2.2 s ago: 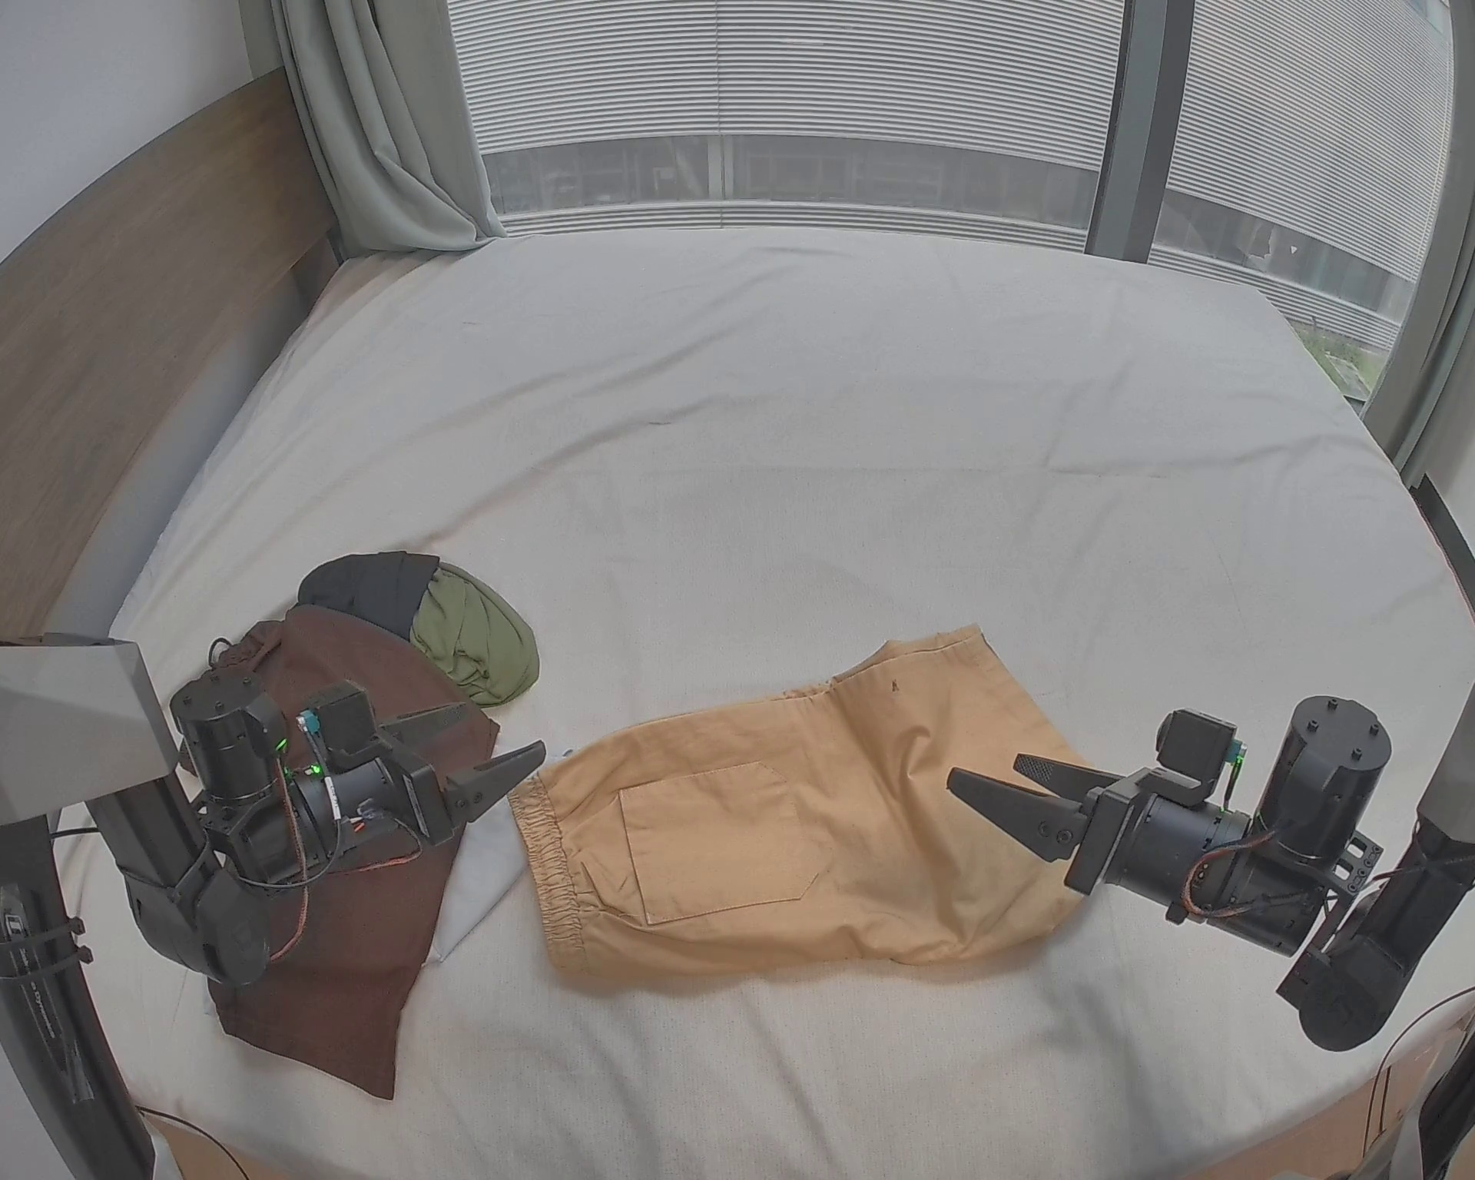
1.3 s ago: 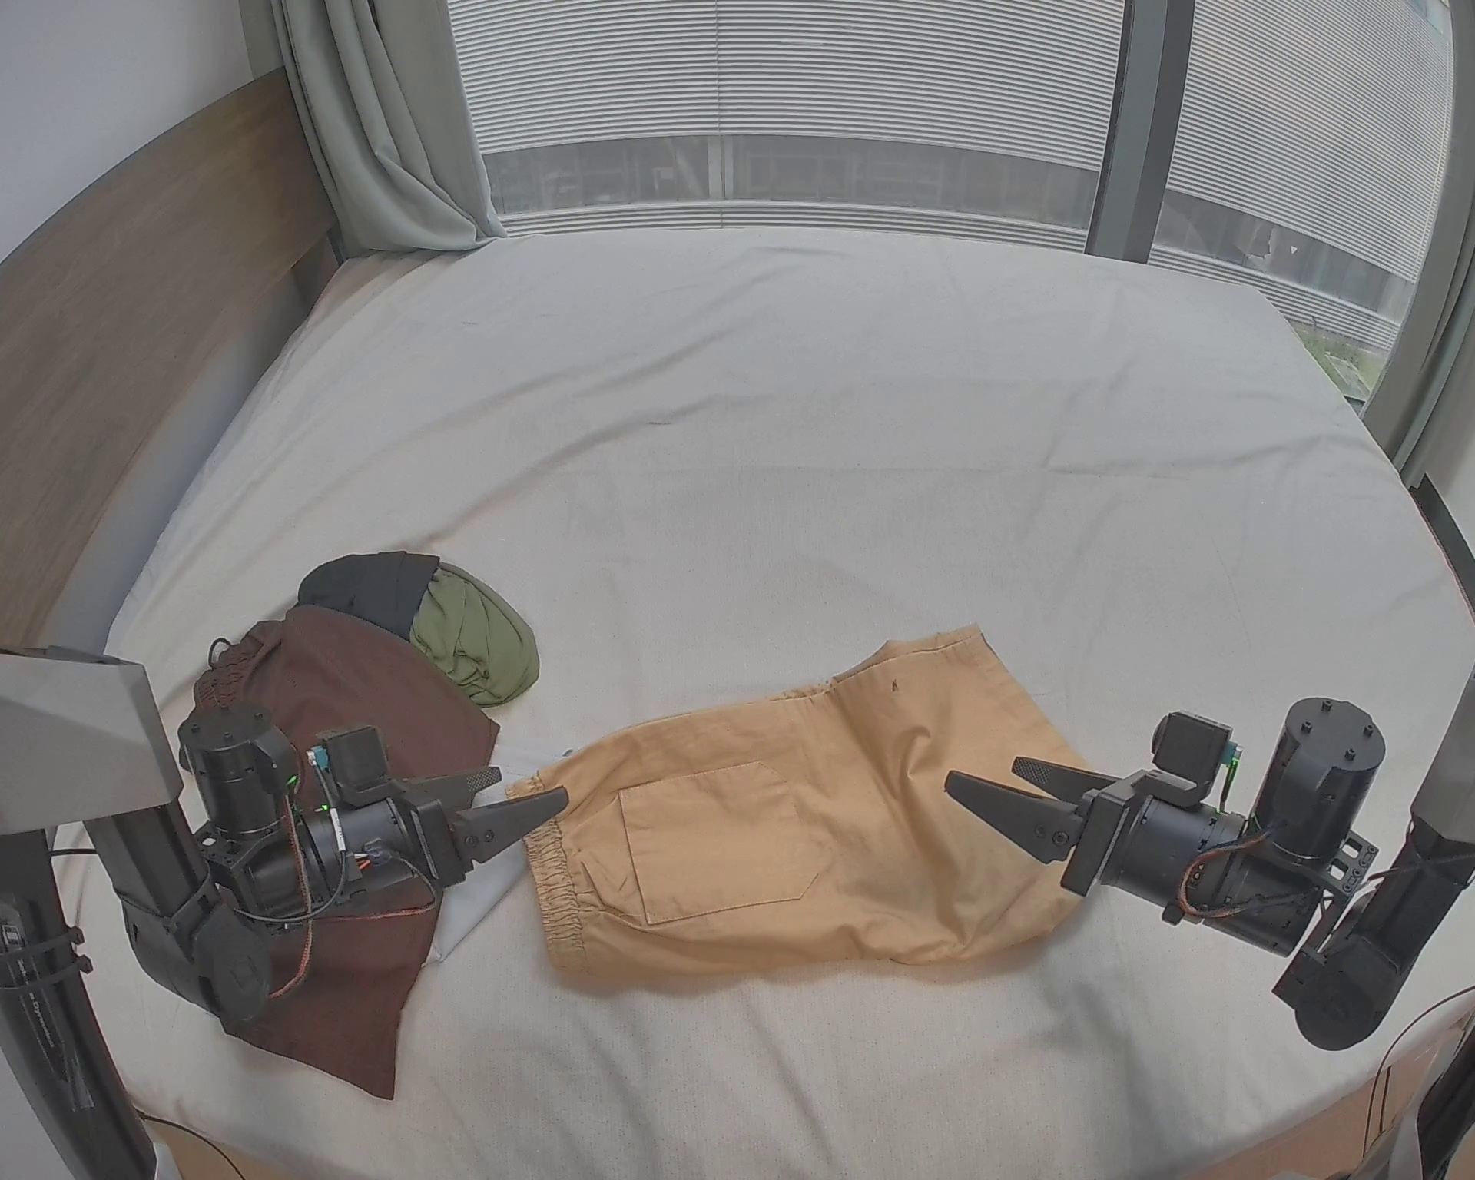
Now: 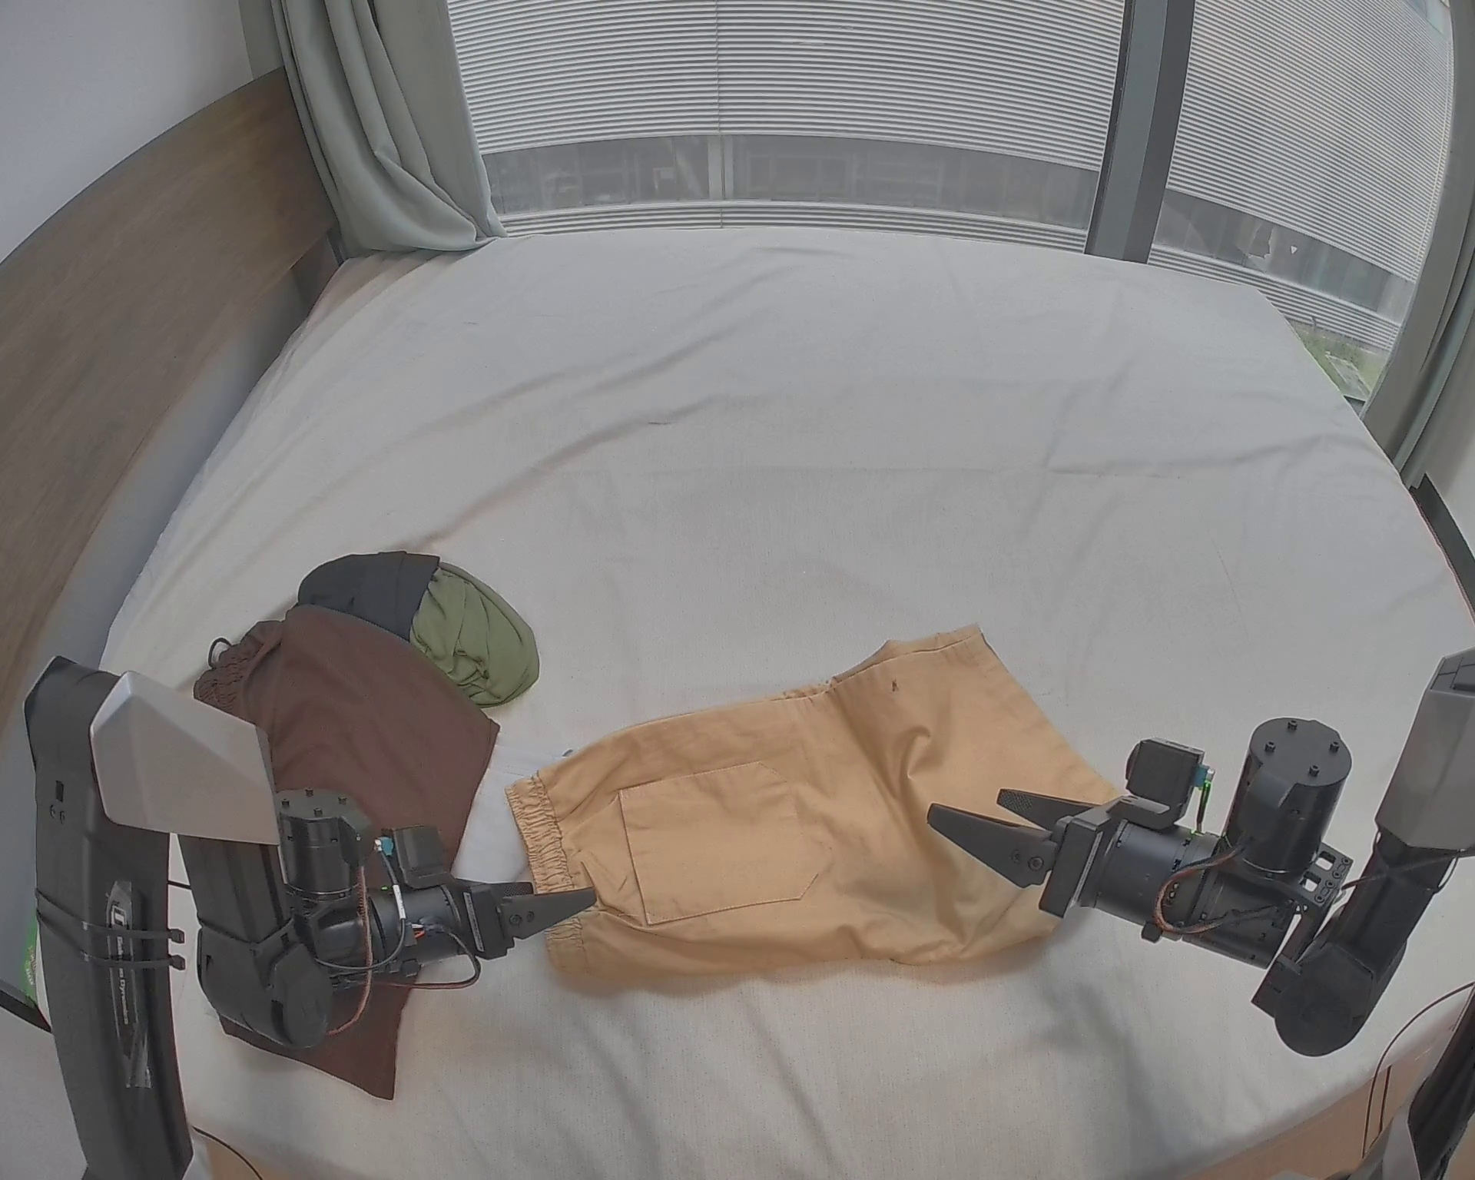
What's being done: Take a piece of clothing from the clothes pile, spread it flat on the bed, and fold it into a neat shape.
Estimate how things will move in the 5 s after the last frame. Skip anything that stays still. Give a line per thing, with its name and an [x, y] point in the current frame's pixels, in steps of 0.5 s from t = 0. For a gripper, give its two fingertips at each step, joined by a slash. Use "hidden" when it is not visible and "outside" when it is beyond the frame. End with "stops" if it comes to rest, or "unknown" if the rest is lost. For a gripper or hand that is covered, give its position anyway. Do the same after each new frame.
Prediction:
tan shorts: [816, 825] [816, 825] [816, 825] [815, 825] [814, 825] [806, 821] [784, 824] [757, 829] [726, 838] [695, 847] [673, 853]
robot's left gripper: [532, 889]/[593, 898] [551, 891]/[602, 867] [573, 883]/[627, 849] [587, 870]/[620, 849] [594, 866]/[601, 862] [580, 859]/[586, 854] [550, 853]/[556, 849] [523, 856]/[528, 851] [500, 852]/[505, 847] [441, 859]/[445, 854] [415, 858]/[418, 853]

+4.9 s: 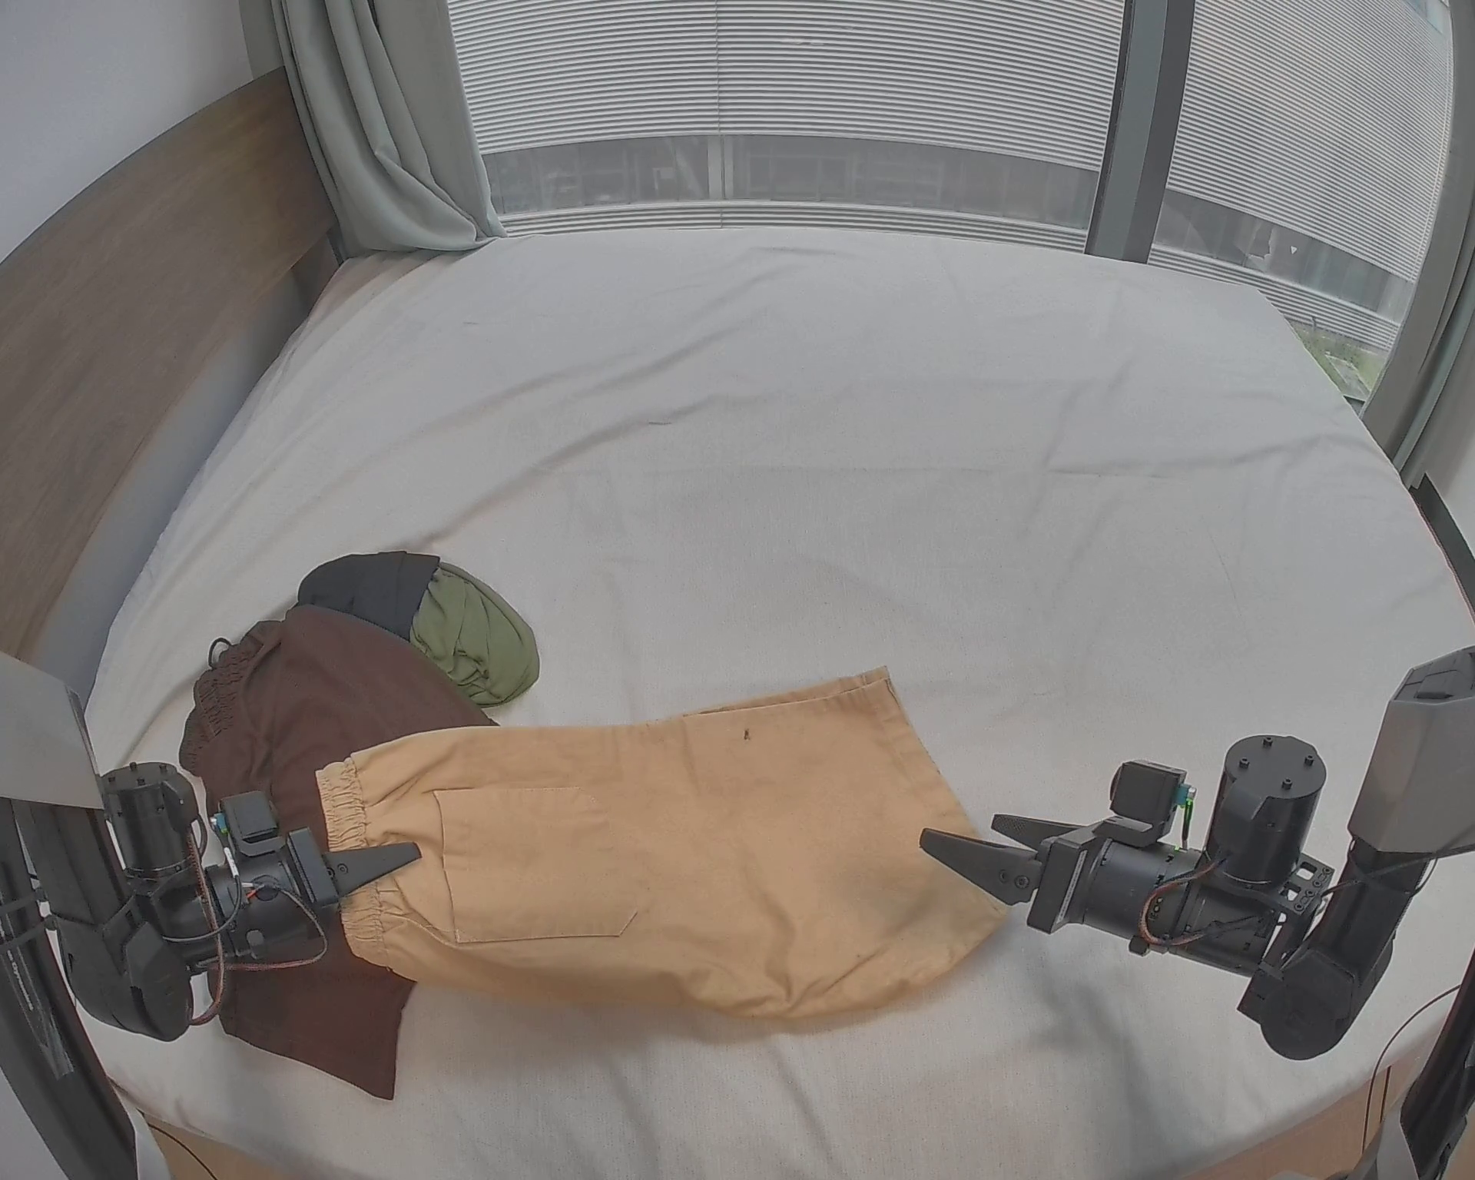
tan shorts: [671, 853] [682, 855] [700, 852] [720, 848] [746, 844] [766, 841] [789, 838] [807, 838] [815, 840] [822, 843] [828, 847]
robot's left gripper: [413, 858]/[416, 853] [437, 854]/[441, 850] [477, 842]/[481, 838] [542, 814]/[547, 810] [596, 797]/[601, 793] [652, 783]/[658, 778] [709, 770]/[714, 764] [772, 780]/[778, 775] [819, 774]/[825, 767] [850, 804]/[858, 795] [823, 811]/[873, 764]
robot's right gripper: [926, 833]/[996, 817] [928, 831]/[998, 816] [929, 830]/[999, 815] [930, 827]/[1000, 813] [932, 825]/[1001, 811] [931, 821]/[1001, 807] [931, 800]/[1000, 787] [937, 774]/[1005, 765] [937, 767]/[1005, 759] [949, 746]/[1016, 741] [949, 747]/[1015, 742]

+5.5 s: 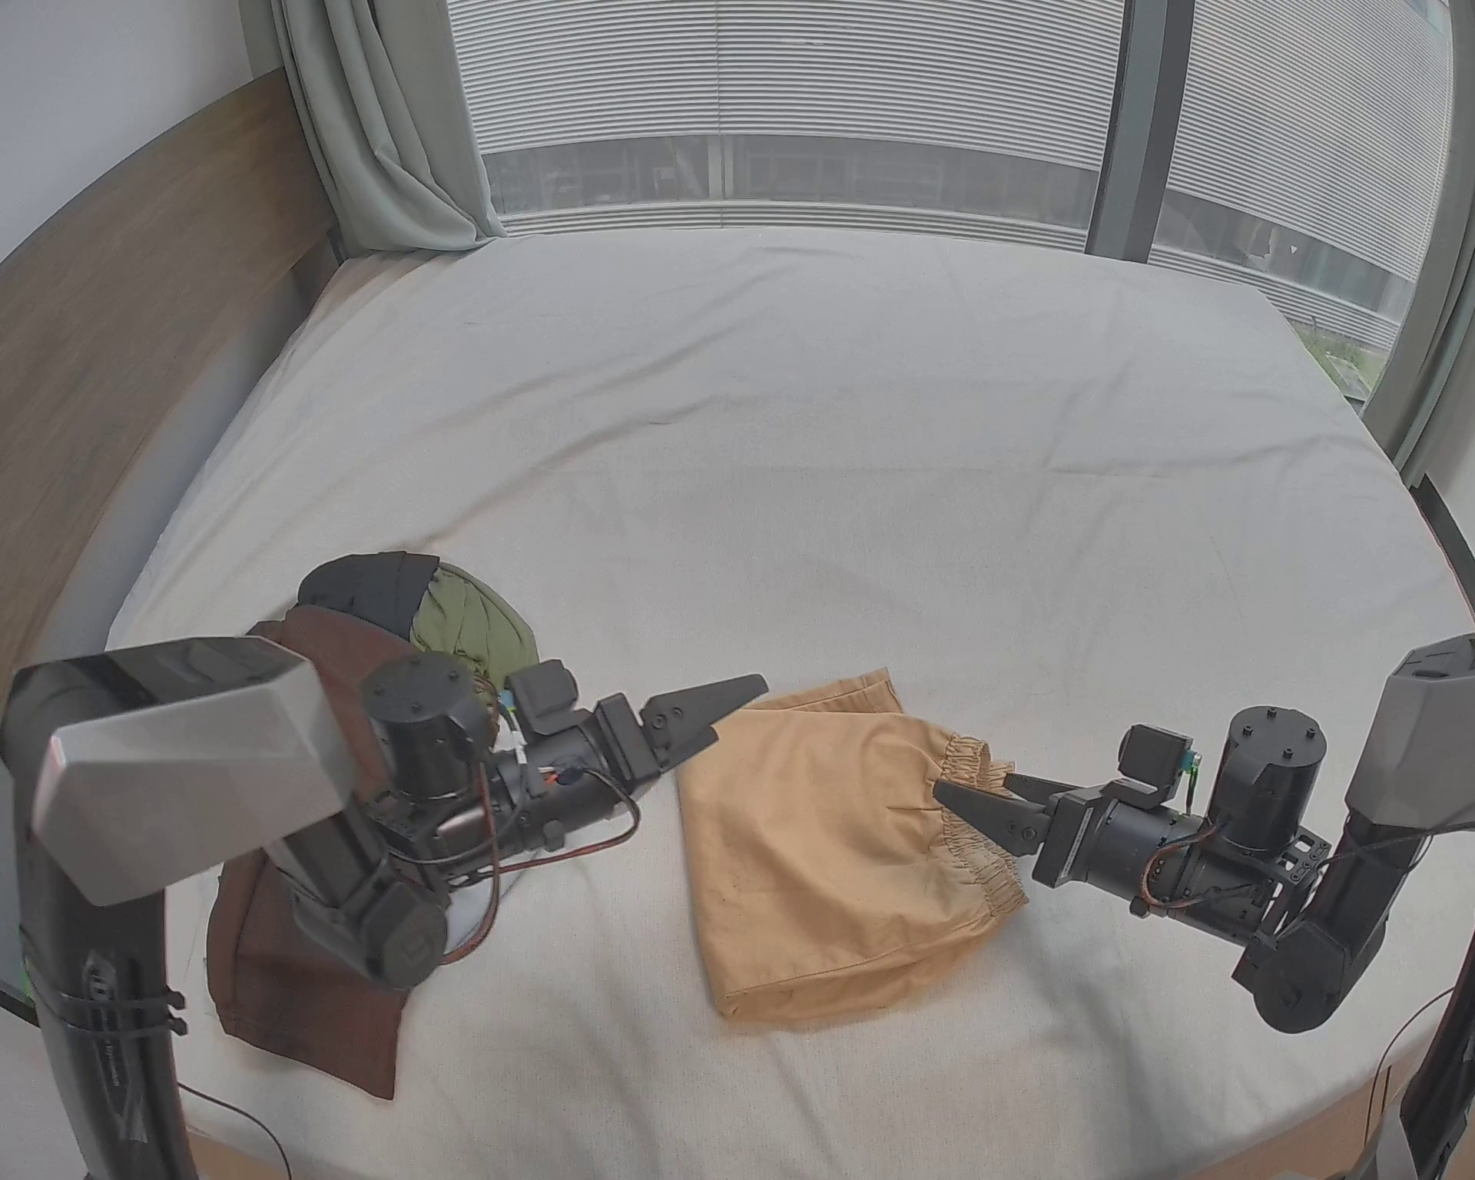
robot's left gripper: [712, 733]/[760, 687] [576, 714]/[628, 702] [541, 699]/[590, 686] [544, 708]/[598, 703] stops
robot's right gripper: [939, 783]/[1008, 775] [923, 855]/[994, 846] [909, 926]/[983, 917] [908, 798]/[977, 801] [893, 734]/[962, 746] [903, 734]/[972, 749] [961, 827]/[1028, 813] [965, 876]/[1032, 864] [935, 888]/[1000, 889] [907, 877]/[973, 881] [906, 880]/[972, 885]

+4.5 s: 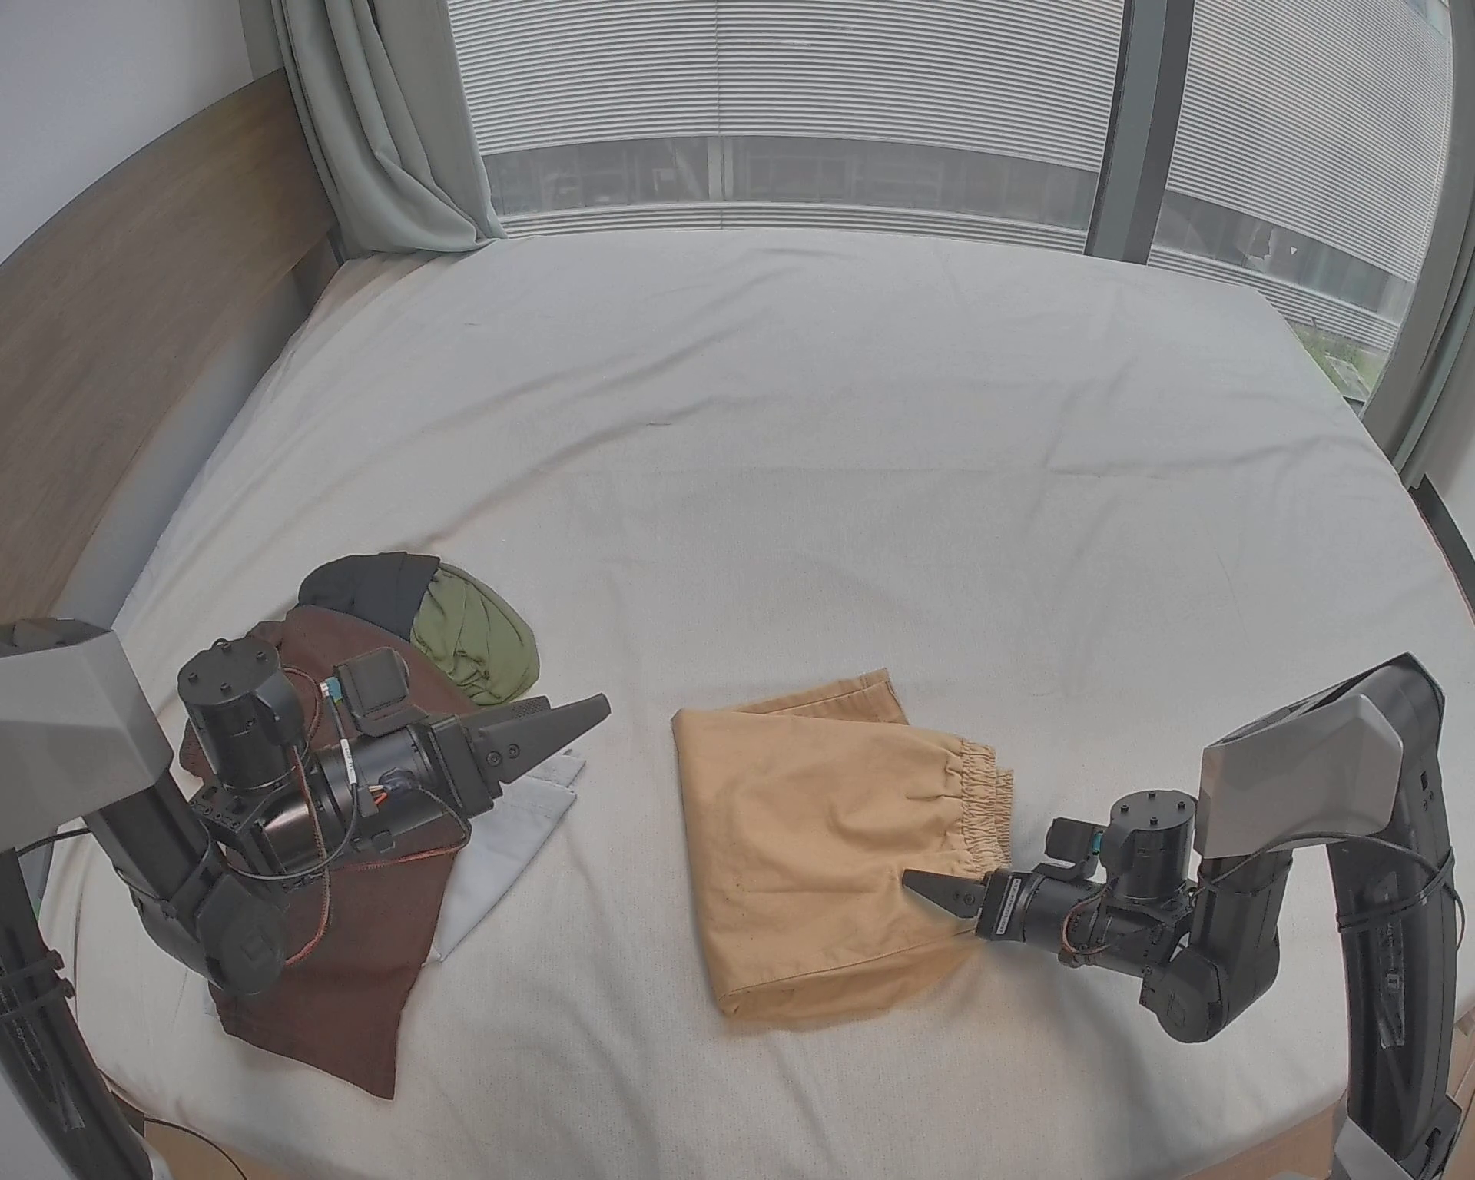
tan shorts: [834, 850] [834, 850] [834, 850] [834, 850] [833, 845] [829, 831] [835, 813] [844, 783] [844, 721] [840, 647] [822, 585]
robot's left gripper: [546, 705]/[603, 709] [545, 704]/[602, 708] [543, 703]/[600, 707] [544, 705]/[601, 709] [542, 705]/[600, 709] [542, 707]/[600, 712] [541, 700]/[598, 705] [516, 686]/[572, 688] [504, 667]/[559, 670] [492, 665]/[549, 670] [466, 669]/[539, 737]
robot's right gripper: [907, 877]/[973, 881] [906, 880]/[972, 885] [908, 882]/[968, 886] [930, 886]/[947, 887] [925, 876]/[942, 877] [899, 824]/[916, 825] [893, 783]/[910, 783] [895, 731]/[911, 732] [892, 639]/[906, 645] [884, 554]/[897, 563] [868, 491]/[881, 502]

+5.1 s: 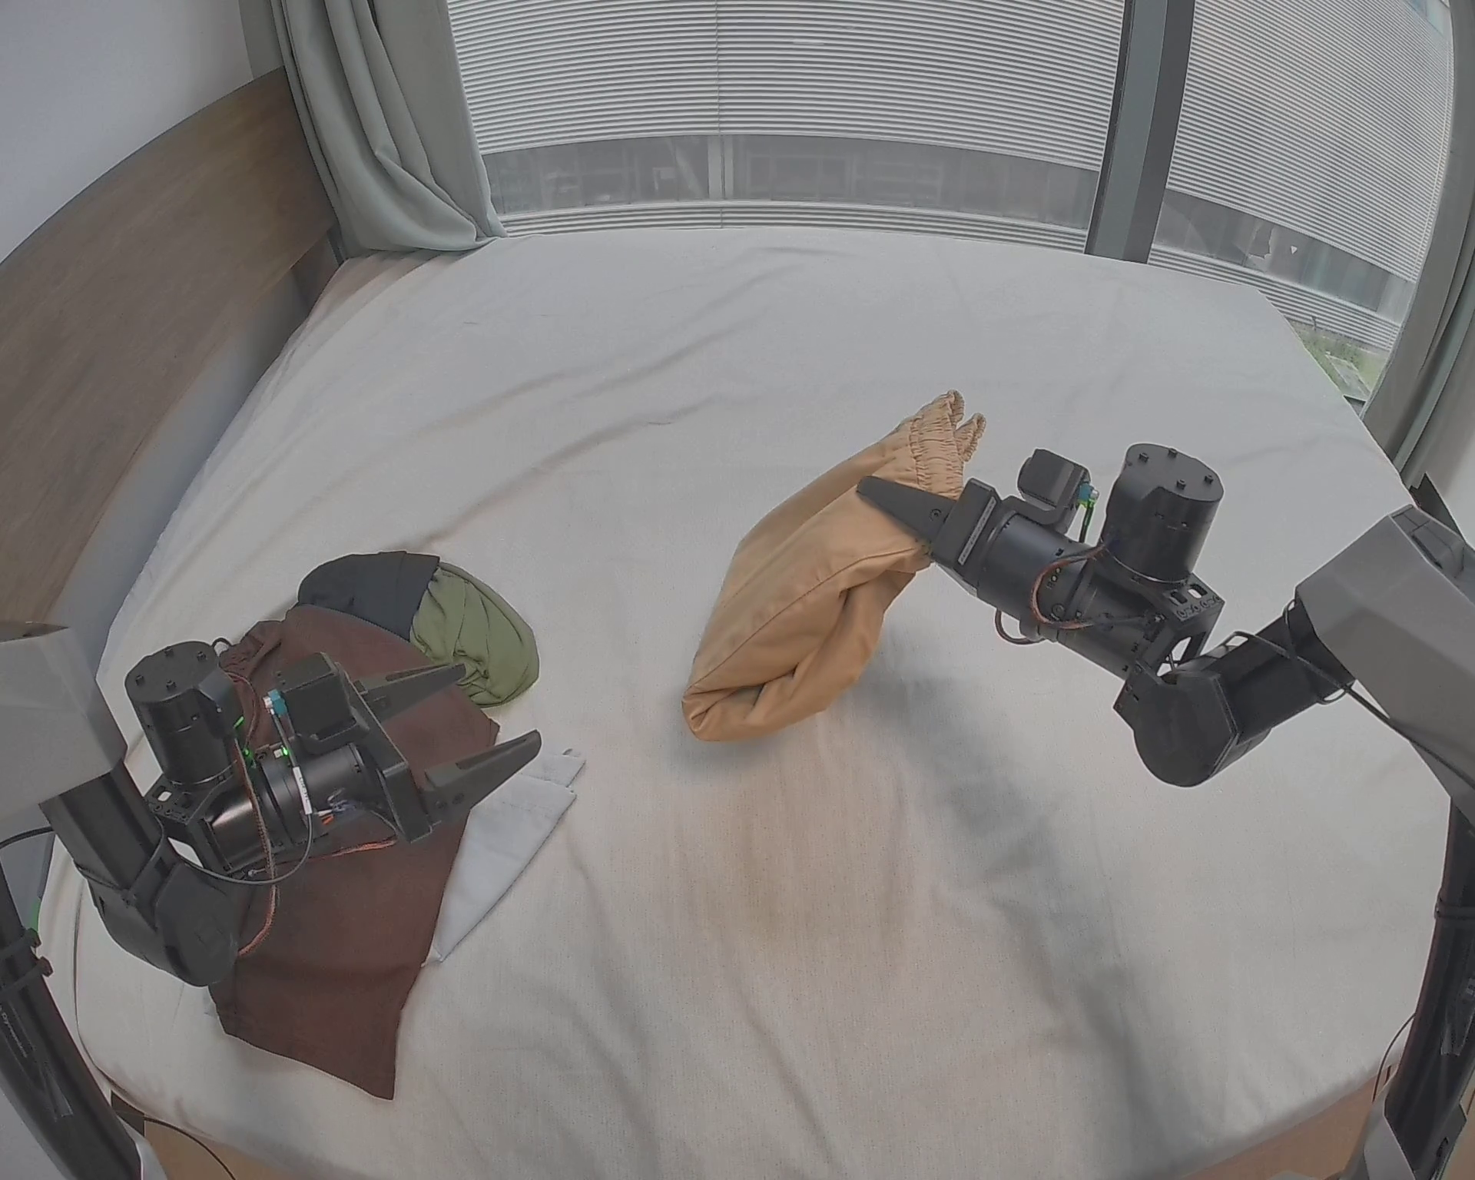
tan shorts: [818, 574] [802, 538] [793, 519] [777, 574] [795, 615] [809, 627] [814, 635] [821, 641] stops
robot's right gripper: [865, 480]/[878, 492] [850, 450]/[862, 461] [830, 424]/[843, 436] [815, 491]/[828, 501] [858, 569]/[871, 578] [881, 611]/[894, 618] [868, 613]/[905, 636] [916, 622]/[961, 654] [959, 554]/[1002, 591] [870, 596]/[919, 627] [852, 658]/[903, 682]

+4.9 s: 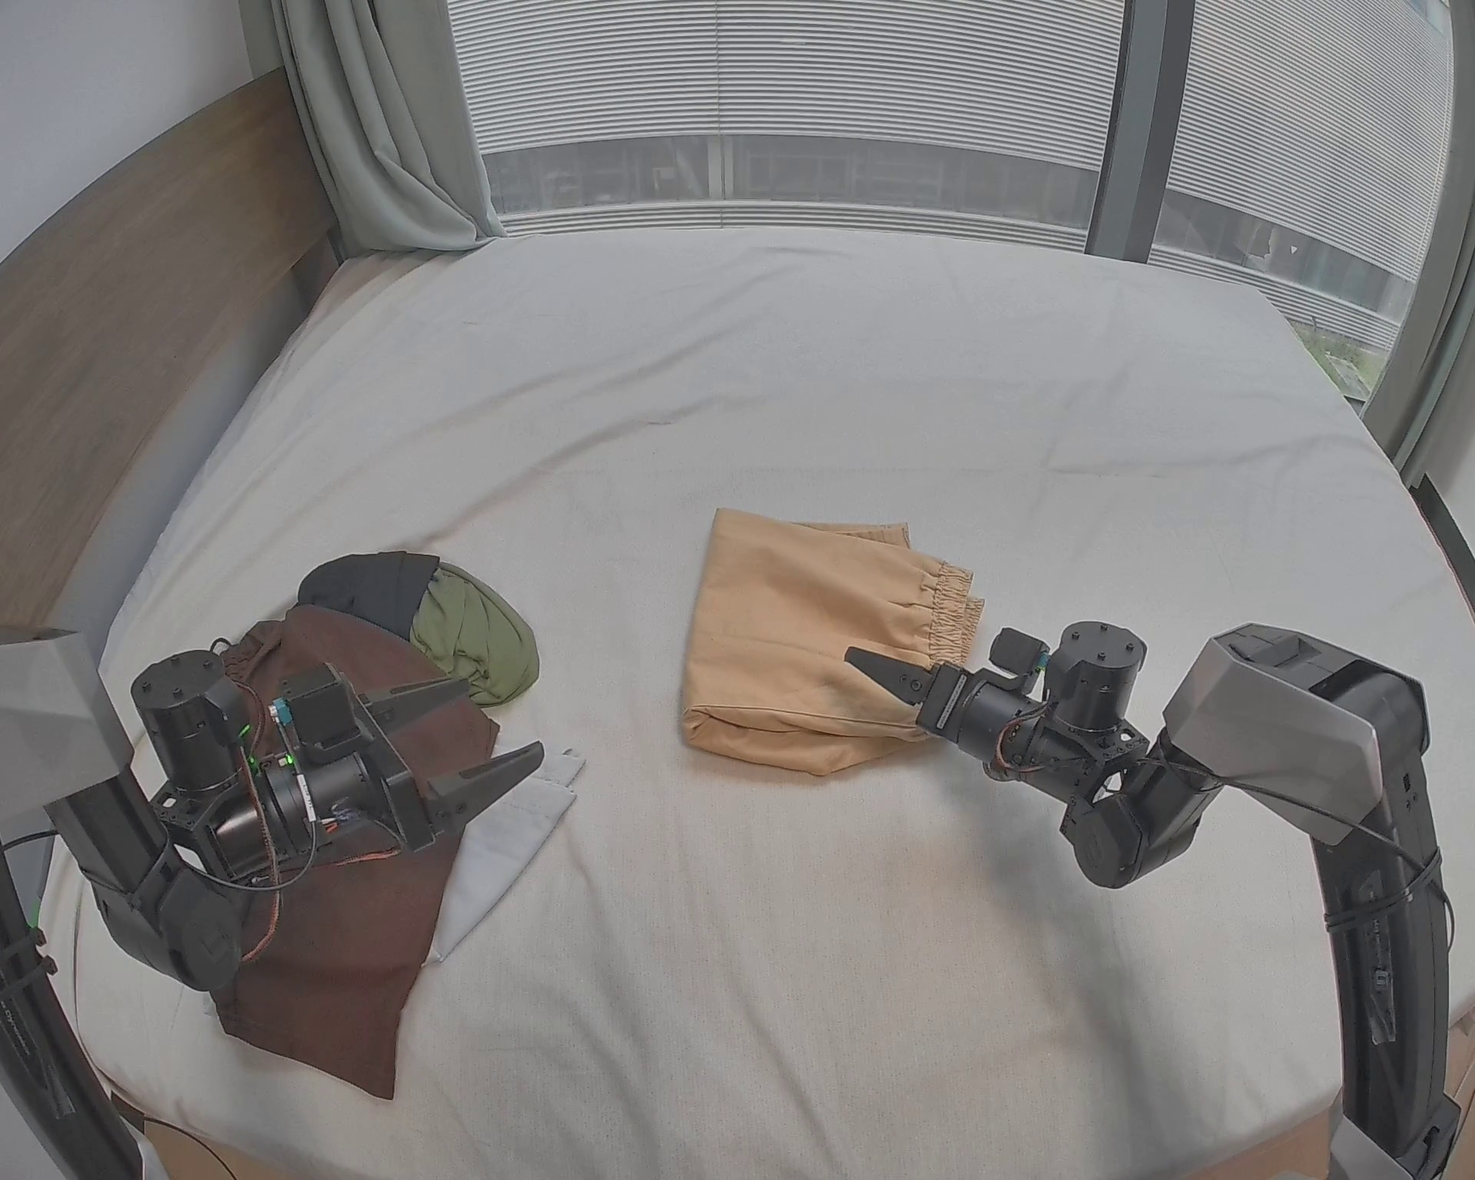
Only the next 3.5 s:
robot's left gripper: [469, 687]/[539, 754] [477, 687]/[547, 752] [544, 684]/[615, 768] [585, 763]/[680, 902] [307, 704]/[389, 868] [190, 920]/[278, 1065] [132, 1014]/[243, 1104] [87, 999]/[200, 1072]
robot's right gripper: [853, 651]/[904, 675] [854, 648]/[905, 672] [899, 583]/[962, 593] [1051, 661]/[1126, 613] [1338, 748]/[1385, 668] [1377, 957]/[1443, 871] [1393, 978]/[1468, 925] [1389, 988]/[1466, 934]

